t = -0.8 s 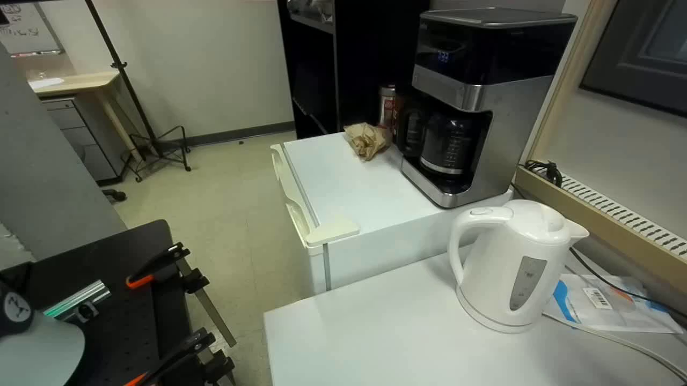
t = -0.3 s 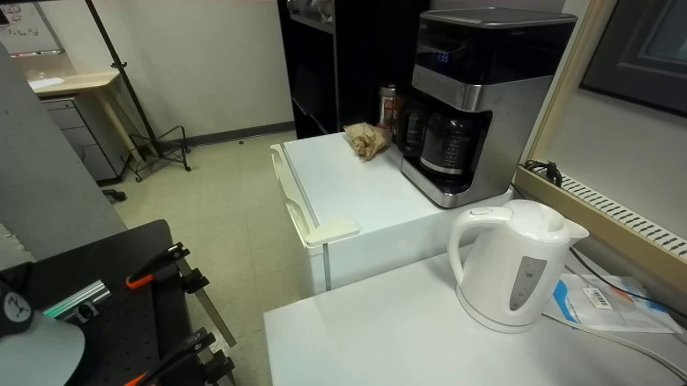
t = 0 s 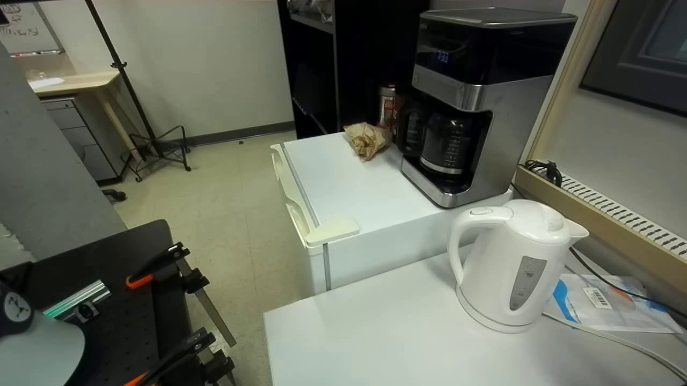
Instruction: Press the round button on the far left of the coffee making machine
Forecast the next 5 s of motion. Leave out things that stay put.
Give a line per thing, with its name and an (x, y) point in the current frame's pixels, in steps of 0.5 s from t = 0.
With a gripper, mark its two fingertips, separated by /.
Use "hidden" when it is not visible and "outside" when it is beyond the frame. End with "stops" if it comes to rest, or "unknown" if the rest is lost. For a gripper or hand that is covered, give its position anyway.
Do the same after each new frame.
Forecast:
gripper: outside (331, 35)/(286, 25) (356, 72)/(318, 79) (360, 91)/(349, 97) (376, 79)/(375, 79) (399, 70)/(399, 70) (405, 76)/(404, 77) (403, 80)/(403, 80) (408, 80)/(408, 80) (412, 80)/(412, 80) (414, 81)/(414, 81)

